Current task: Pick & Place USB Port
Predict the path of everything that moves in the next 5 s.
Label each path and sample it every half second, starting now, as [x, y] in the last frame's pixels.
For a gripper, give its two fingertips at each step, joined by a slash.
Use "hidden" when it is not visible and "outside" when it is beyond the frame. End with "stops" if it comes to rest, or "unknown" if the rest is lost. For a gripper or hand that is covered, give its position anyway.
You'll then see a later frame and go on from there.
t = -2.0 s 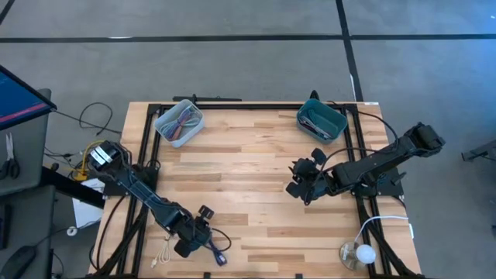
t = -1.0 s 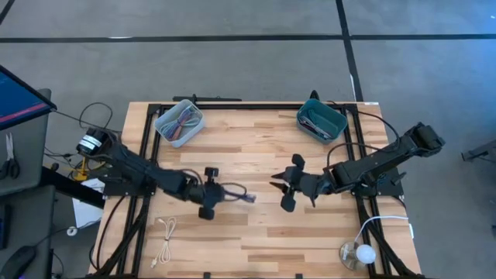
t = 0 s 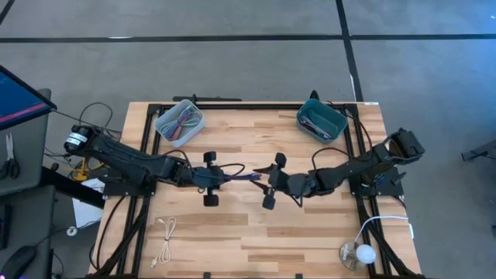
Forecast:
dark purple USB cable: [242, 177] [243, 177] [253, 166] [264, 156] [289, 141] [309, 131] [312, 128] stops
robot's left gripper: [230, 178]/[230, 179] [230, 176]/[230, 179] [230, 173]/[230, 177] [228, 173]/[228, 178] [227, 172]/[228, 178] [227, 172]/[228, 178] [227, 172]/[228, 178] [228, 172]/[228, 178] [228, 172]/[228, 178] [227, 172]/[228, 178] [221, 197]/[219, 203]
robot's right gripper: [250, 181]/[253, 171] [251, 176]/[251, 175] [255, 172]/[255, 171] [268, 160]/[268, 159] [293, 144]/[294, 144] [319, 132]/[319, 132] [328, 125]/[328, 125] [331, 128]/[331, 128] [324, 127]/[332, 125] [308, 119]/[319, 114] [290, 160]/[294, 154]

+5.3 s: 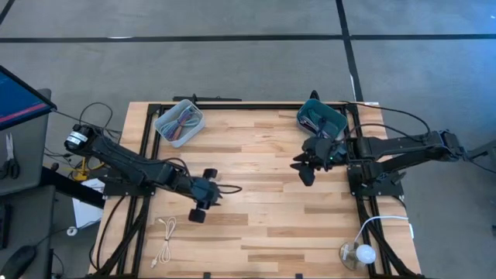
white USB cable: [165, 242] [165, 242] [165, 242] [165, 242] [165, 242] [165, 242] [165, 242] [165, 242] [165, 242] [164, 238] [173, 217]
robot's left gripper: [221, 198]/[219, 204] [201, 194]/[202, 197] [170, 206]/[171, 206] [160, 219]/[160, 219] [172, 221]/[172, 221] [167, 221]/[167, 221] [165, 220]/[170, 222] [170, 223]/[177, 226] [173, 224]/[179, 227] [175, 225]/[175, 225] [189, 213]/[190, 213]
robot's right gripper: [290, 166]/[293, 160] [291, 165]/[293, 160] [290, 163]/[293, 158] [287, 170]/[290, 165] [282, 165]/[284, 162] [277, 170]/[279, 167] stops

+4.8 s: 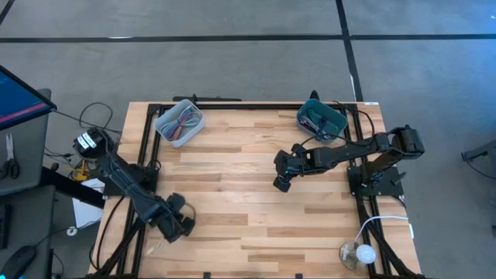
white USB cable: [164, 234] [186, 191] [192, 151] [188, 122] [184, 124] stops
robot's left gripper: [179, 222]/[179, 222] [206, 189]/[206, 189] [217, 141]/[217, 141] [196, 105]/[196, 105] [184, 105]/[184, 105] [186, 114]/[186, 114] [187, 119]/[188, 120] [194, 111]/[198, 115] [204, 114]/[206, 119] [204, 132]/[205, 137] [205, 144]/[205, 150]
robot's right gripper: [278, 170]/[279, 167] [278, 169]/[280, 166] [278, 169]/[279, 166] [278, 169]/[280, 166] [278, 169]/[280, 166] [278, 169]/[280, 166] [278, 168]/[280, 164] [278, 168]/[280, 164] [270, 166]/[272, 163] [267, 159]/[269, 155] [278, 171]/[278, 166]

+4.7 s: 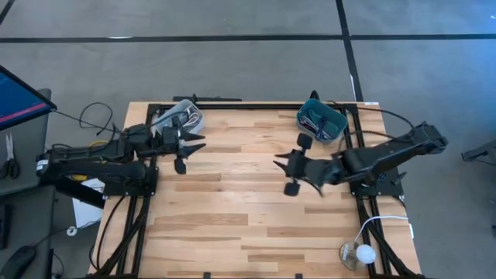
robot's left gripper: [205, 137]/[205, 143] [204, 149]/[205, 155] [197, 161]/[197, 168] [183, 155]/[184, 162] [190, 161]/[191, 168] [172, 148]/[173, 155] [162, 140]/[162, 147] [159, 151]/[158, 159] [163, 156]/[161, 163] [178, 169]/[176, 175] [181, 168]/[180, 175]
robot's right gripper: [274, 160]/[275, 155] [285, 167]/[285, 162] [304, 161]/[304, 156] [310, 157]/[310, 152] [306, 155]/[306, 150] [324, 164]/[323, 159] [340, 164]/[338, 159] [350, 162]/[348, 158] [349, 165]/[347, 160] [336, 172]/[335, 167] [332, 171]/[330, 166]

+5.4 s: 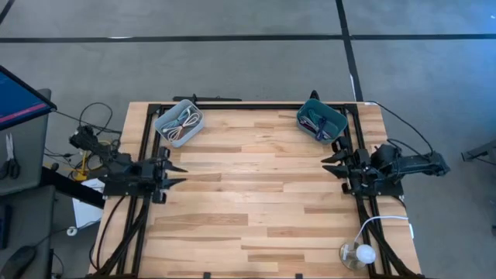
robot's left gripper: [187, 172]/[186, 178] [194, 165]/[194, 171] [196, 159]/[196, 165] [196, 156]/[197, 162] [196, 156]/[197, 162] [198, 159]/[198, 164] [199, 162]/[200, 168] [200, 171]/[200, 177] [200, 173]/[199, 179] [201, 175]/[200, 181] [197, 166]/[197, 172]
robot's right gripper: [323, 166]/[322, 162] [320, 164]/[319, 160] [319, 162]/[318, 158] [315, 165]/[315, 161] [312, 168]/[312, 164] [311, 168]/[311, 164] [311, 168]/[310, 164] [309, 170]/[308, 166] stops

